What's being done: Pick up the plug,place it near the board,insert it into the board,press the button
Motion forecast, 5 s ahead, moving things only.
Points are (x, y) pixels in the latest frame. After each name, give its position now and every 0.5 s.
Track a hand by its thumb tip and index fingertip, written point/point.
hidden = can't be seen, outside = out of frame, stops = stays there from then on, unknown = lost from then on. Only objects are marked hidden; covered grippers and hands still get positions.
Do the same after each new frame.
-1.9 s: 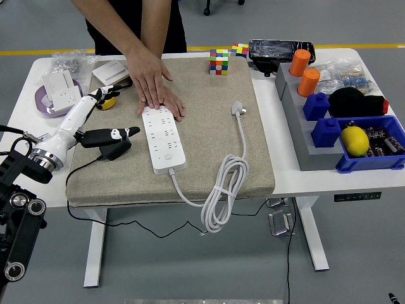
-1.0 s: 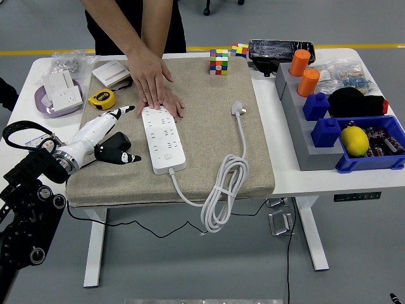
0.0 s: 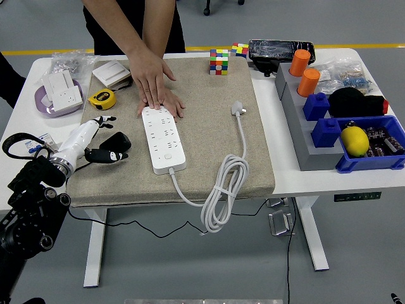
left robot hand: (127, 156)/(116, 118) (125, 160)/(116, 132) (127, 158)/(115, 141) (126, 158)/(113, 140) (125, 156)/(114, 127) (123, 151)/(112, 118) (123, 153)/(115, 127) (126, 154)/(116, 131) (126, 155)/(115, 134) stops

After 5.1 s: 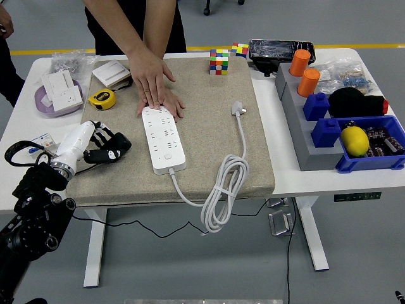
black power adapter plug: (116, 146) (120, 139) (143, 124) (163, 136) (151, 130) (145, 128) (144, 130) (143, 133) stops
left robot hand: (123, 153)/(113, 136) (127, 146)/(118, 129) (151, 134)/(144, 111) (170, 147)/(169, 122) (158, 140)/(156, 117) (151, 138)/(148, 115) (150, 140)/(148, 118) (149, 142)/(146, 120) (149, 144)/(146, 122) (148, 144)/(146, 121) (148, 144)/(148, 117)

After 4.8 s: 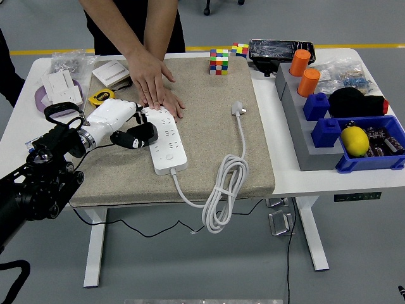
left robot hand: (148, 143)/(146, 120) (148, 145)/(151, 113) (157, 125)/(148, 94) (161, 124)/(144, 101) (160, 139)/(144, 120) (164, 145)/(147, 125) (173, 145)/(156, 123) (183, 146)/(167, 123) (182, 137)/(168, 112) (161, 143)/(139, 122) (165, 148)/(144, 125)
human hand on the left: (174, 81)/(161, 103) (174, 81)/(161, 103) (174, 81)/(161, 103) (173, 81)/(161, 103) (169, 84)/(157, 105) (167, 87)/(154, 106) (167, 88)/(155, 107) (168, 88)/(156, 107) stops

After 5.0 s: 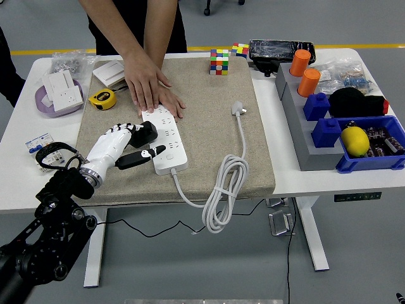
left robot hand: (165, 148)/(144, 125) (174, 149)/(154, 126) (187, 145)/(172, 118) (229, 177)/(221, 135) (201, 182)/(214, 149) (183, 184)/(196, 154) (169, 179)/(180, 153) (164, 177)/(174, 153) (162, 178)/(171, 156) stops

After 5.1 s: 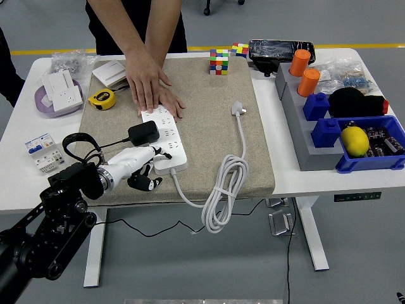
left robot hand: (161, 180)/(171, 157) (168, 130)/(176, 106) (167, 127)/(163, 107) (149, 110)/(144, 89) (168, 136)/(173, 101) (173, 161)/(184, 128) (166, 175)/(178, 147) (161, 180)/(172, 155) (160, 182)/(172, 157) (161, 177)/(173, 153) (163, 149)/(172, 121)

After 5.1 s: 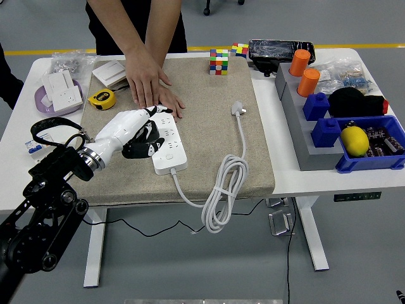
black power adapter plug: (144, 133) (144, 133) (144, 133) (144, 133) (144, 133) (144, 133) (144, 133) (144, 132) (144, 131) (140, 128) (131, 122)
left robot hand: (163, 140)/(171, 111) (164, 123)/(163, 99) (165, 134)/(156, 91) (154, 144)/(148, 107) (150, 144)/(144, 116) (152, 141)/(144, 120) (150, 141)/(141, 123) (147, 142)/(139, 123) (147, 140)/(139, 122) (142, 136)/(135, 118) (133, 132)/(126, 112)

